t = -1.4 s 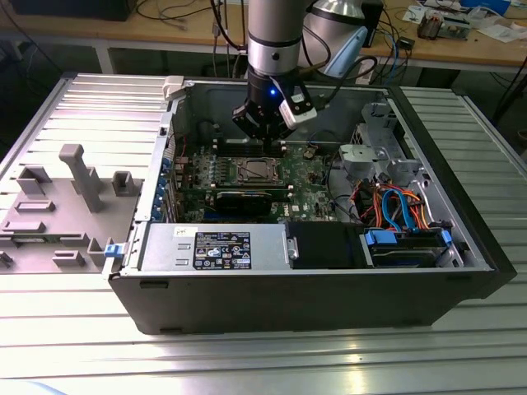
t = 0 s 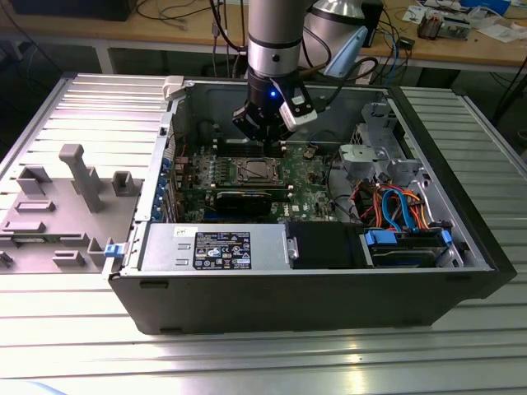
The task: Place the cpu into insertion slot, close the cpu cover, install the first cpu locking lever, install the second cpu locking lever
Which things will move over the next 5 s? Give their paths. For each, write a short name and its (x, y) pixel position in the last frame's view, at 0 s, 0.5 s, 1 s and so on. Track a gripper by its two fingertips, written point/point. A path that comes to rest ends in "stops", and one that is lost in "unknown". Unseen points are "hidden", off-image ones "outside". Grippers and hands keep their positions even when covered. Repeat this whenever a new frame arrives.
gripper: (267, 154)/(266, 154) (267, 154)/(266, 154) (267, 154)/(266, 154) (267, 153)/(267, 153) (267, 155)/(267, 155) (267, 157)/(266, 157) (264, 158)/(264, 158) (264, 158)/(264, 158) (264, 158)/(264, 158) (264, 158)/(264, 158) (262, 166)/(262, 166)

